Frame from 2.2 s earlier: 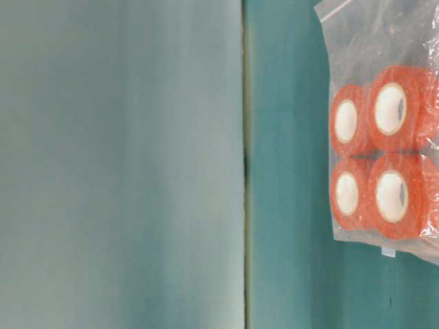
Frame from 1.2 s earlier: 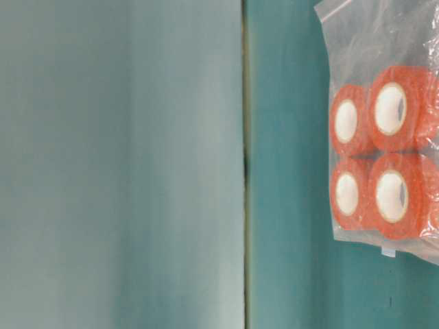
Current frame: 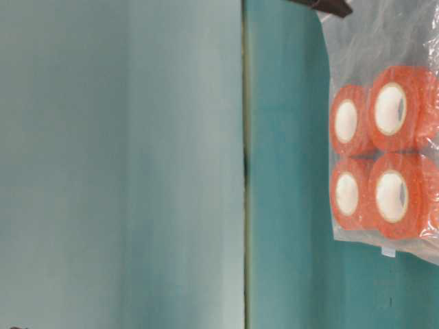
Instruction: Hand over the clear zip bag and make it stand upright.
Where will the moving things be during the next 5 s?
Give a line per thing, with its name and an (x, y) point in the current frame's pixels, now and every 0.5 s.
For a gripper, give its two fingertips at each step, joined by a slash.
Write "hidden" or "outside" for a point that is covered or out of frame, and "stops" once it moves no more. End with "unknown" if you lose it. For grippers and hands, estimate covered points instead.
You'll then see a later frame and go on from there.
clear zip bag with four red tape rolls: (390, 121) (390, 121) (382, 120) (374, 120) (365, 119) (311, 131) (256, 142) (225, 142) (227, 130) (234, 130) (243, 131)
left gripper: (350, 13)/(350, 0) (350, 36)/(357, 10) (334, 47)/(338, 29) (319, 58)/(320, 47) (303, 69)/(302, 65) (238, 95)/(236, 92) (172, 121)/(170, 118) (139, 134)/(137, 131) (150, 128)/(148, 126) (154, 128)/(152, 126) (163, 129)/(161, 127)
right gripper: outside (15, 327)/(27, 328) outside outside outside outside outside outside outside outside (106, 320)/(116, 323)

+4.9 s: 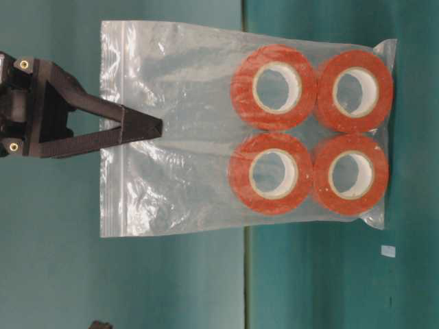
clear zip bag with four red tape rolls: (243, 131) (245, 133) (246, 133) (247, 132) (251, 132) (255, 134) (257, 131) (259, 130) (259, 130) (260, 130) (262, 127)
left gripper: (162, 128)/(160, 126) (165, 132)/(163, 130) (167, 131)/(165, 129) (169, 130)/(167, 128) (174, 131)/(172, 129) (180, 134)/(178, 132) (185, 131)/(182, 129) (186, 130)/(184, 128) (188, 130)/(186, 128) (190, 130)/(188, 128) (195, 126)/(193, 124)
right gripper: (97, 321)/(108, 324) (136, 316)/(145, 319) (170, 299)/(182, 310) (225, 288)/(246, 307) (259, 255)/(285, 269) (281, 207)/(310, 215) (293, 173)/(335, 168) (303, 159)/(339, 152) (312, 148)/(339, 143) (321, 137)/(339, 134) (324, 135)/(340, 132)

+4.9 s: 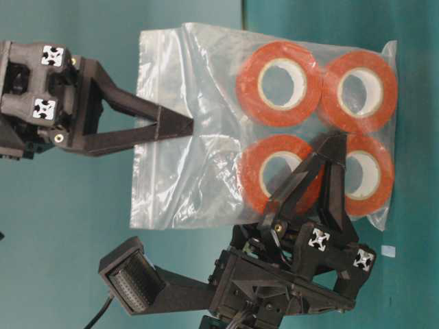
left gripper: (193, 127)/(191, 125) (198, 124)/(196, 122) (121, 153)/(122, 149) (71, 108)/(74, 104) (26, 63)/(30, 61) (5, 33)/(9, 37) (22, 44)/(27, 44) (43, 38)/(47, 38) (45, 40)/(50, 39) (50, 38)/(54, 38) (52, 37)/(56, 37)

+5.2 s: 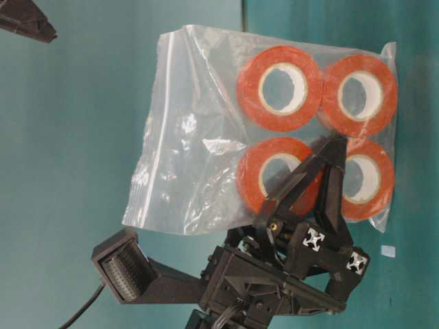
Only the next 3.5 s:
left gripper: (53, 37)/(56, 36) (54, 38)/(58, 36) (54, 37)/(58, 36) (55, 38)/(59, 37) (54, 39)/(58, 38) (61, 36)/(65, 34) (65, 30)/(69, 29) (67, 27)/(71, 26)

